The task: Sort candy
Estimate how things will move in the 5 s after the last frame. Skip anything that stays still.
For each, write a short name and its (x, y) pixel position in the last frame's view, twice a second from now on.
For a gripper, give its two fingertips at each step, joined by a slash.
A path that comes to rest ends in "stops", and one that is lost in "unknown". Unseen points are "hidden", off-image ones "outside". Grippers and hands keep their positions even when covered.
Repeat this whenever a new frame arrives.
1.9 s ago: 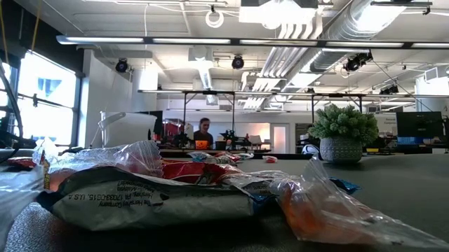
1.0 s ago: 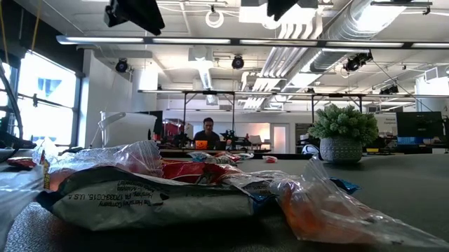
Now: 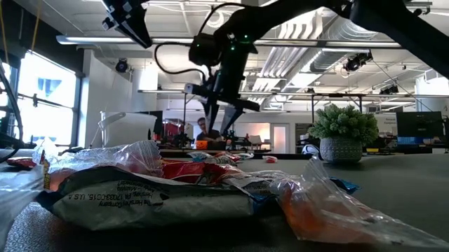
red candy packet: (227, 157) (227, 157) (228, 156) (230, 147) (230, 104) (230, 59) (226, 6) hidden hidden hidden (222, 14)
right gripper: (208, 134)/(221, 135) (215, 153)/(229, 153) (218, 157)/(228, 157) (220, 149)/(226, 149) (223, 104)/(228, 105) (225, 57)/(229, 59) (220, 4)/(225, 6) outside outside outside outside

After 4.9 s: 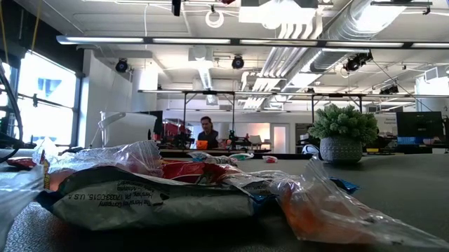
red candy packet: (227, 1) (203, 67) (178, 133) (168, 159) (168, 159) (168, 159) (168, 159) (168, 159) (168, 159) (167, 111) (116, 9)
left gripper: outside outside outside (184, 47)/(188, 43) (164, 77)/(168, 69) (157, 127)/(161, 120) (162, 151)/(166, 147) (163, 160)/(166, 157) (164, 159)/(167, 157) (166, 112)/(169, 109) (118, 7)/(123, 4)
right gripper: outside outside (229, 3)/(237, 4) (254, 28)/(263, 29) (264, 36)/(273, 39) (272, 37)/(281, 39) (278, 36)/(286, 39) stops

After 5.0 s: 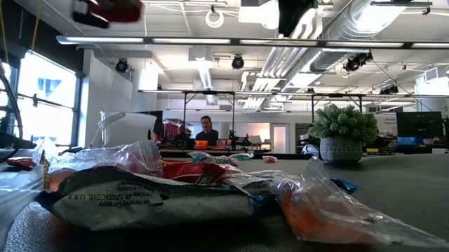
left gripper: (118, 7)/(123, 4) outside outside outside (154, 19)/(161, 5) (190, 77)/(197, 72) (209, 123)/(216, 119) (223, 130)/(227, 128) (222, 139)/(225, 137) (218, 149)/(220, 146) (217, 158)/(217, 156)
right gripper: (279, 34)/(287, 37) (282, 27)/(288, 30) (285, 20)/(288, 24) (287, 13)/(290, 17) (286, 14)/(290, 18) (288, 11)/(292, 16) (286, 11)/(292, 17) (283, 16)/(290, 23) (282, 19)/(289, 26) stops

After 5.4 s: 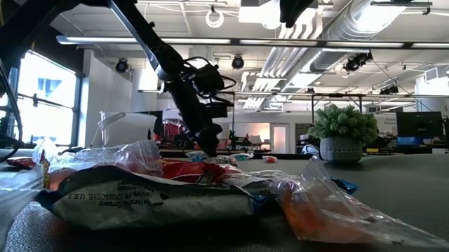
left gripper: (213, 158)/(215, 156) (212, 154)/(214, 152) (217, 133)/(220, 130) (211, 132)/(215, 129) (206, 137)/(208, 134) (203, 160)/(203, 156) (209, 157)/(210, 155) (208, 159)/(207, 156) stops
right gripper: (281, 22)/(288, 29) (281, 22)/(288, 29) (281, 22)/(288, 29) (281, 24)/(288, 30) (281, 24)/(288, 30) (280, 24)/(288, 30) (279, 25)/(288, 30) (278, 29)/(288, 34) (278, 33)/(288, 38) (280, 47)/(290, 50) (283, 96)/(291, 97)

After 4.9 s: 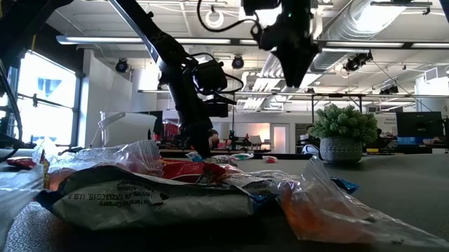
left gripper: (208, 160)/(206, 157) (208, 160)/(206, 157) (208, 160)/(207, 157) (210, 160)/(209, 157) (214, 159)/(213, 156) (216, 158)/(216, 155) (217, 157)/(216, 154) (213, 157)/(211, 153) (227, 141)/(225, 139) (223, 153)/(221, 150) (219, 157)/(215, 154)
right gripper: (289, 87)/(297, 88) (257, 130)/(267, 132) (241, 137)/(250, 141) (236, 144)/(245, 151) (239, 152)/(248, 161) (234, 150)/(243, 160) (230, 149)/(240, 159) (230, 150)/(241, 160) (230, 150)/(241, 160) (229, 148)/(239, 160) (225, 143)/(234, 153)

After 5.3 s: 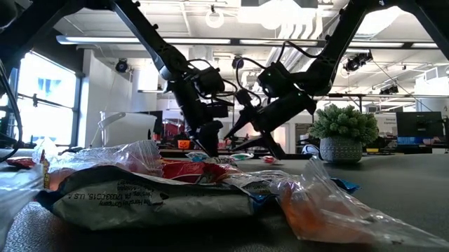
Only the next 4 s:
right gripper: (223, 139)/(232, 150) (223, 139)/(232, 150) (224, 139)/(232, 150) (226, 139)/(234, 150) (231, 145)/(240, 155) (235, 151)/(246, 161) (234, 150)/(245, 161) (235, 153)/(246, 161) (237, 154)/(242, 160)

